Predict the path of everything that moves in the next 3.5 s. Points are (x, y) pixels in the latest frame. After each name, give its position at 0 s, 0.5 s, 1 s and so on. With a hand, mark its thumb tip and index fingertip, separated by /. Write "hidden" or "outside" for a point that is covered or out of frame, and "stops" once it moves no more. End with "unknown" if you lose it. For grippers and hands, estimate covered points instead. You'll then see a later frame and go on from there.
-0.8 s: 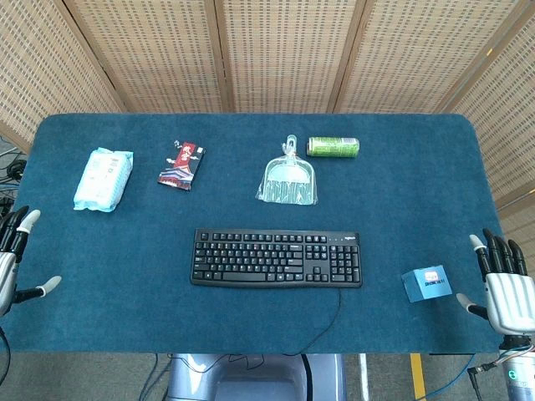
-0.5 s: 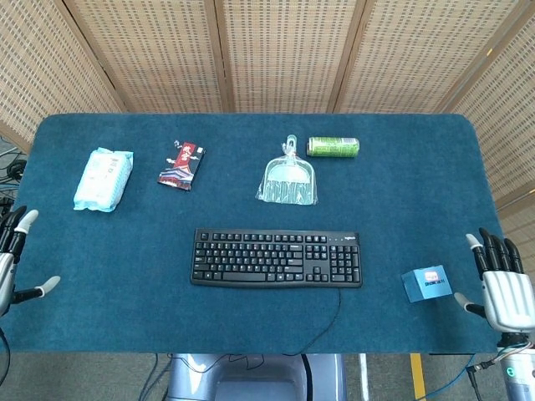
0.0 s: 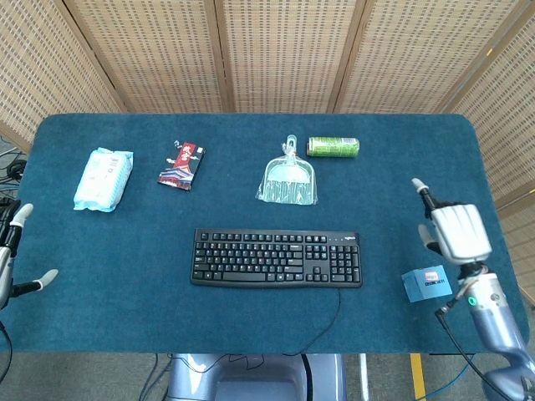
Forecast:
right robot hand: (420, 226)/(415, 180) (352, 233)/(335, 199) (327, 249)/(313, 221) (316, 256)/(304, 234) (314, 259)/(302, 237) (314, 259)/(303, 238) (314, 257)/(303, 235) (309, 244)/(294, 217)

